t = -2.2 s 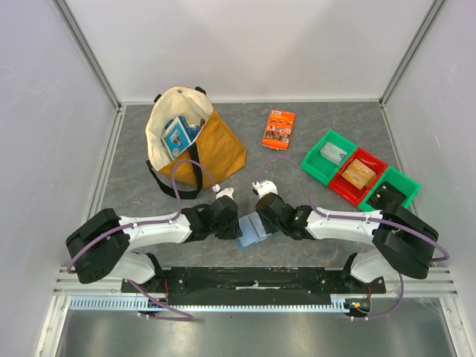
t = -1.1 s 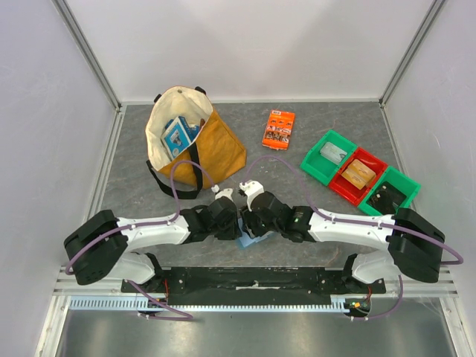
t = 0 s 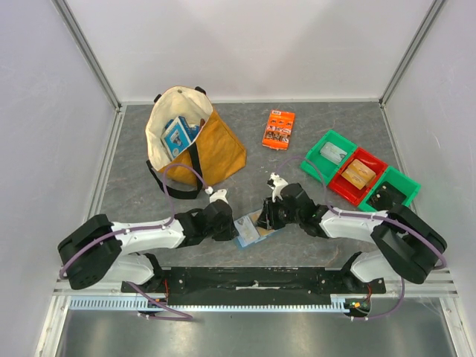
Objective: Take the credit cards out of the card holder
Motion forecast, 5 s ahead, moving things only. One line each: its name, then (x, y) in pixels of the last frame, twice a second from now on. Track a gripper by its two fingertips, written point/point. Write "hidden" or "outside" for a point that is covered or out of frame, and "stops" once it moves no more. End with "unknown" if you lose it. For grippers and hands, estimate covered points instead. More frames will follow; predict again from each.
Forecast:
robot's left gripper: (236, 233)/(237, 233) (238, 234)/(238, 234) (238, 234)/(238, 234) (239, 230)/(242, 230) (241, 232)/(241, 232) (243, 231)/(243, 231) (243, 231)/(244, 231) (247, 229)/(247, 229) stops
robot's right gripper: (255, 224)/(259, 223) (254, 224)/(257, 223) (253, 226)/(253, 226) (252, 226)/(252, 226) (254, 225)/(254, 225) (259, 223)/(259, 223) (260, 223)/(260, 223) (259, 224)/(259, 224) (261, 222)/(261, 222) (260, 222)/(260, 222) (264, 219)/(264, 219)

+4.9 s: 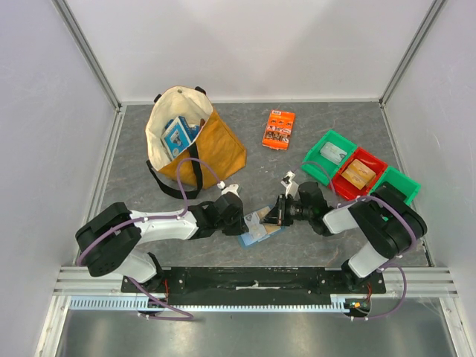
silver credit card: (254, 225) (257, 224) (263, 216) (277, 196) (282, 187) (277, 188) (266, 187) (257, 198) (249, 213) (248, 215) (277, 176)
robot's left gripper: (247, 230)/(247, 230) (247, 230)/(247, 230) (247, 230)/(247, 230) (241, 232)/(241, 232) (243, 210)/(255, 211) (269, 198)/(275, 202) (264, 193)/(264, 193) (249, 203)/(249, 203) (240, 217)/(240, 217) (239, 221)/(239, 221) (197, 163)/(219, 177)
robot's right gripper: (261, 221)/(261, 221) (265, 220)/(266, 220) (263, 221)/(263, 221) (284, 192)/(284, 192) (287, 190)/(287, 190) (279, 189)/(279, 189) (279, 193)/(281, 191) (274, 194)/(279, 182) (261, 213)/(261, 203) (256, 215)/(256, 215) (280, 177)/(280, 177)

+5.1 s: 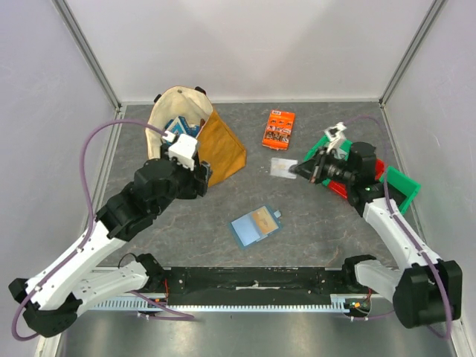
silver credit card: (283, 168) (332, 150) stops
robot's left gripper: (187, 159)/(211, 170) (162, 157)/(188, 159) (164, 157)/(189, 159) (165, 157)/(189, 159) (167, 157)/(191, 160) (175, 159)/(198, 162) (202, 177)/(221, 179) (235, 217)/(247, 219) (235, 229)/(244, 230) (236, 232)/(239, 233) (237, 232)/(238, 233)
robot's right gripper: (291, 169)/(291, 169) (337, 150)/(337, 150) (337, 150)/(337, 150) (334, 146)/(337, 149) (345, 130)/(363, 143) (311, 165)/(324, 166) (268, 198)/(281, 194) (260, 216)/(272, 212) (265, 220)/(276, 216) (266, 222)/(274, 219) (264, 221)/(271, 218)

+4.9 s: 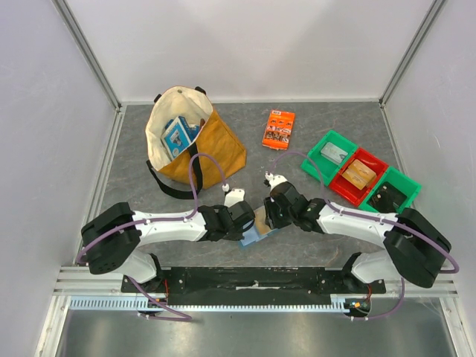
robot's right gripper: (266, 222)/(272, 220) (260, 219)/(270, 215) (263, 219)/(273, 215) (266, 220)/(271, 217) (265, 220)/(269, 217) (264, 220)/(271, 217) (264, 220)/(272, 216) (262, 221)/(269, 217) (263, 220)/(271, 216) (261, 220)/(266, 218) (252, 222)/(257, 220)

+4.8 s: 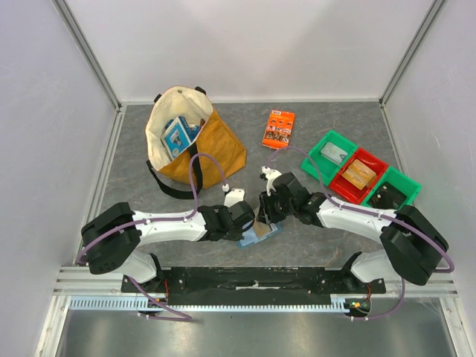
gold credit card: (262, 225) (253, 225) (243, 230) (244, 230) (247, 230) stops
robot's right gripper: (257, 219)/(262, 217) (246, 223)/(251, 220) (246, 223)/(251, 221) (251, 225)/(254, 224) (252, 225)/(253, 225) (253, 225)/(253, 225) (256, 224)/(256, 224) (254, 225)/(254, 224) (252, 227)/(252, 227) (252, 228)/(252, 228) (255, 225)/(255, 225)

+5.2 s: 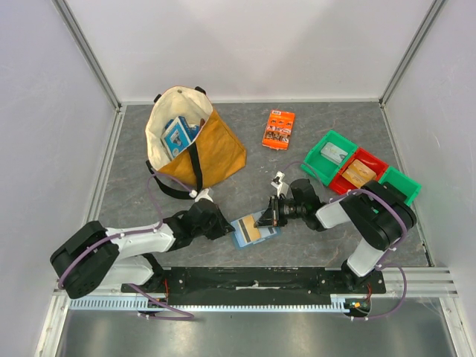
blue card holder: (255, 228) (255, 228) (255, 228) (255, 228) (255, 228) (255, 228) (261, 226) stops
gold credit card: (249, 228) (249, 228) (250, 228) (250, 228) (252, 227) (253, 227) (259, 223) (261, 222) stops
robot's left gripper: (233, 229)/(234, 229) (241, 230)/(242, 229) (241, 230)/(241, 230) (241, 230)/(241, 230) (241, 230)/(241, 230) (242, 230)/(242, 230) (242, 229)/(242, 229) (239, 231)/(245, 229) (254, 224)/(254, 224) (250, 230)/(250, 230) (251, 229)/(251, 229)
robot's right gripper: (255, 225)/(255, 225) (255, 225)/(255, 225) (255, 225)/(255, 225) (255, 224)/(255, 224) (257, 222)/(257, 222) (254, 223)/(255, 223) (259, 220)/(259, 220) (266, 217)/(266, 217) (260, 221)/(260, 221) (265, 219)/(265, 219) (266, 220)/(266, 220)

